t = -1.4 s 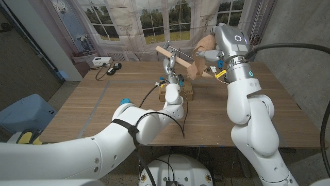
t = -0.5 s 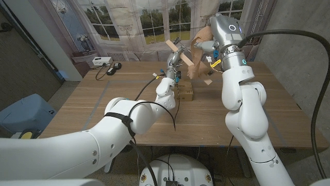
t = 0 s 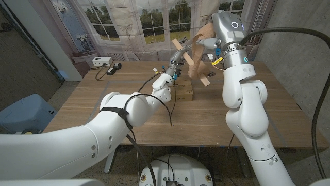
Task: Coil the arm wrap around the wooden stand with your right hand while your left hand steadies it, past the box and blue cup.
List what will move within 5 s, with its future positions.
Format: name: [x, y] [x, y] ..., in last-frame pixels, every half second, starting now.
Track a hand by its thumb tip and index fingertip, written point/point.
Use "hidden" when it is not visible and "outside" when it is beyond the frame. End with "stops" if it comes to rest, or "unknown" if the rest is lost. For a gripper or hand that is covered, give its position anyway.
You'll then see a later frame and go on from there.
wooden stand with metal rail: [192, 60] [192, 60] [192, 60] [192, 59] [190, 58] [188, 56] [186, 54] [186, 54] [185, 55] stops
tan arm wrap: [200, 50] [203, 51] [207, 52] [210, 53] [209, 56] [209, 59] [207, 62] [206, 64] [203, 67] [200, 70] [197, 72]
left robot hand: [189, 47]/[183, 44] [189, 46]/[183, 44] [189, 45]/[183, 43] [189, 44]/[184, 43] [185, 44]/[180, 43] [180, 44]/[176, 42] [177, 44]/[172, 42] [176, 43]/[171, 42] [175, 43]/[169, 42] [174, 44]/[168, 43] [173, 45]/[167, 45]
right robot hand: [196, 42]/[206, 30] [204, 41]/[212, 31] [211, 40]/[218, 31] [219, 39]/[224, 32] [222, 50]/[227, 44] [226, 61]/[230, 56] [227, 71]/[231, 67] [222, 82]/[226, 78] [215, 90]/[219, 86] [206, 94]/[210, 90] [198, 97]/[203, 93]

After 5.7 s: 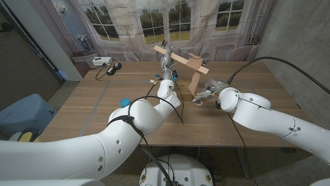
wooden stand with metal rail: [183, 57] [182, 58] [183, 59] [185, 60] stops
tan arm wrap: [195, 75] [194, 75] [195, 77] [197, 75] [202, 71] [206, 65] [207, 61] [207, 59] stops
left robot hand: [171, 48]/[164, 47] [171, 48]/[164, 48] [173, 50]/[166, 49] [175, 51]/[168, 50] [176, 50]/[169, 49] [177, 49]/[170, 48] [178, 47]/[172, 46] stops
right robot hand: [193, 100]/[197, 96] [191, 100]/[196, 95] [190, 104]/[195, 96] [193, 91]/[200, 84] [198, 79]/[207, 71] [202, 67]/[212, 59] [204, 59]/[214, 50] [205, 53]/[215, 44] [205, 48]/[216, 38] stops

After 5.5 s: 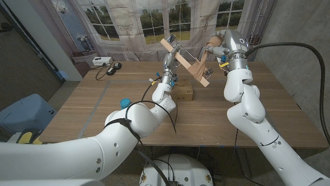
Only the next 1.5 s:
tan arm wrap: [205, 59] [200, 70] [196, 77] [195, 73]
left robot hand: [179, 45]/[173, 44] [176, 45]/[170, 44] [173, 45]/[167, 44] [170, 45]/[164, 44]

